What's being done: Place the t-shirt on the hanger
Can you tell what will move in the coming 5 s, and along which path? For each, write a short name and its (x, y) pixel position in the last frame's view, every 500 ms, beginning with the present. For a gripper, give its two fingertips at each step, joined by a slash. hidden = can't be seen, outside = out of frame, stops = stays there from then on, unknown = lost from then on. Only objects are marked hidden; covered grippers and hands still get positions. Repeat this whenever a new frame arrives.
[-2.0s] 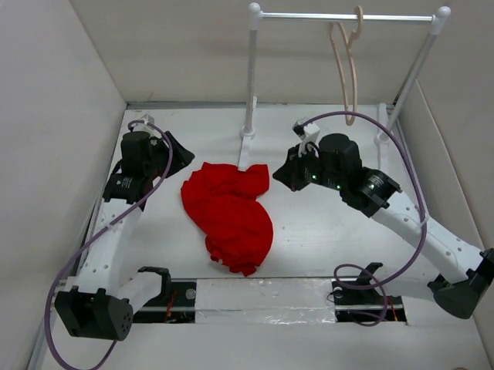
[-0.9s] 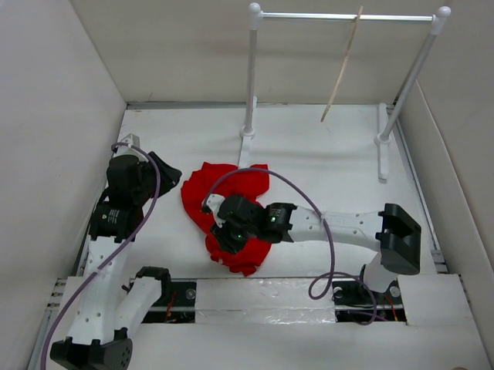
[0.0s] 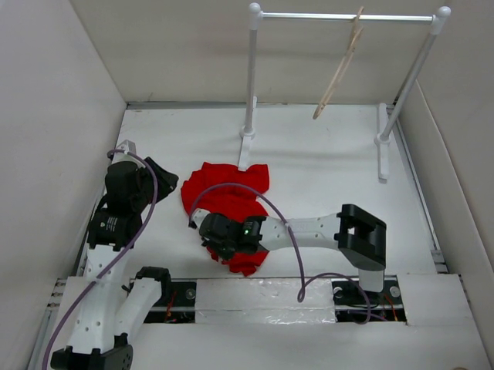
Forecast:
red t-shirt: (231, 214) (244, 209) (258, 204) (260, 202) (260, 200) (244, 194) (211, 181) (201, 179) (227, 204) (237, 214) (237, 215)
robot's left gripper: (168, 181)/(176, 176) (192, 179)/(197, 176) (238, 200)/(249, 202) (268, 226)/(285, 237) (273, 225)/(280, 232) (250, 189)/(252, 190) (178, 114)/(181, 114) (186, 81)/(190, 80) (241, 140)/(243, 140) (257, 112)/(262, 113) (243, 132)/(247, 132)
robot's right gripper: (220, 250)/(220, 250) (283, 174)/(283, 174) (308, 188)/(308, 188) (314, 181)/(314, 181) (315, 178)/(315, 178) (314, 181)/(314, 181) (226, 192)/(226, 192) (260, 183)/(260, 183) (308, 193)/(308, 193) (312, 161)/(312, 161) (341, 57)/(366, 66)

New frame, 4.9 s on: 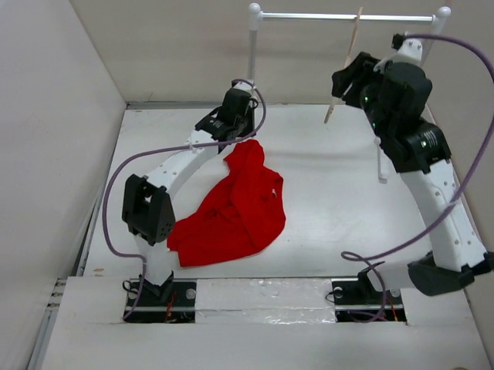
beige plastic hanger: (344, 67) (346, 67) (353, 67) (359, 67) (366, 76) (357, 111) (343, 146) (337, 158) (334, 164) (333, 174) (333, 178)
robot's left gripper: (248, 127)/(253, 128) (243, 146)/(246, 147) (243, 153)/(247, 153) (247, 153)/(251, 153) (272, 159)/(280, 161) (272, 175)/(275, 177) (259, 190)/(264, 193) (254, 193)/(259, 197) (257, 194)/(259, 195) (260, 190)/(262, 191) (263, 185)/(266, 187)
robot's right gripper: (337, 73)/(353, 78) (335, 65)/(357, 70) (352, 76)/(355, 77) (357, 69)/(357, 69) (364, 85)/(364, 85) (361, 122)/(361, 122) (343, 164)/(343, 164) (339, 169)/(339, 169) (337, 174)/(337, 174) (337, 184)/(337, 184) (336, 187)/(336, 187)

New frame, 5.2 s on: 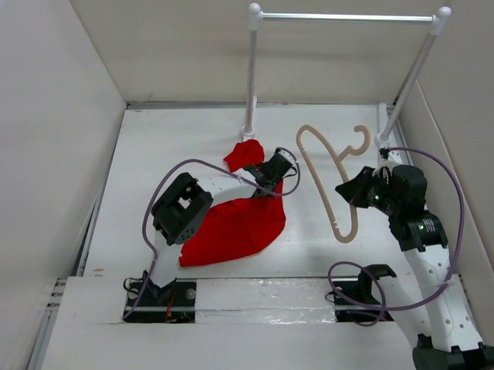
red t-shirt: (237, 215) (237, 215) (237, 214) (236, 213) (235, 211) (232, 204) (231, 167) (235, 118) (239, 121) stops
beige plastic hanger: (333, 178) (333, 178) (330, 190) (322, 207) (302, 202) (279, 180) (262, 144) (262, 119) (264, 118) (265, 116) (266, 113)
robot's left gripper: (262, 186)/(266, 189) (262, 187)/(263, 188) (263, 181)/(265, 182) (259, 171)/(261, 171) (269, 166)/(271, 167) (273, 156)/(275, 157) (261, 139)/(264, 139) (231, 117)/(252, 119) (238, 96)/(255, 99) (244, 98)/(261, 102) (248, 99)/(265, 104)
robot's right gripper: (336, 187)/(336, 187) (336, 187)/(336, 187) (335, 197)/(335, 197) (328, 217)/(328, 217) (309, 214)/(309, 214) (281, 190)/(281, 190) (257, 148)/(257, 148) (267, 136)/(267, 136) stops

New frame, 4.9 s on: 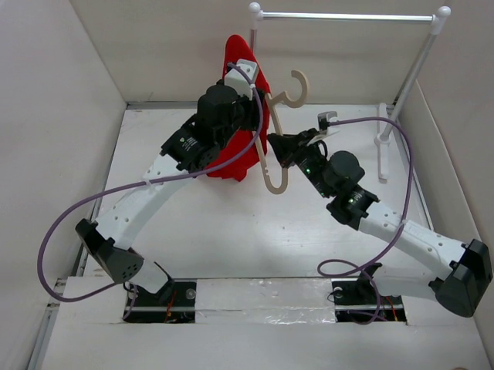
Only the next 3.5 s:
red t-shirt: (240, 118) (242, 116) (221, 104) (231, 98) (242, 99) (243, 102) (240, 106) (237, 108)
beige plastic hanger: (266, 114) (268, 109) (231, 83) (245, 70) (257, 73) (253, 79) (242, 83) (235, 86)
robot's left gripper: (244, 102)/(263, 108) (257, 95)/(260, 96) (242, 116)/(245, 117) (225, 113)/(245, 117) (227, 39)/(252, 33) (246, 50)/(268, 42) (252, 54)/(257, 51) (243, 56)/(248, 54)
robot's right gripper: (268, 134)/(268, 134) (270, 130)/(270, 130) (237, 105)/(237, 105) (241, 89)/(241, 89) (256, 100)/(256, 100) (252, 106)/(252, 106) (245, 113)/(248, 111) (274, 133)/(274, 133)

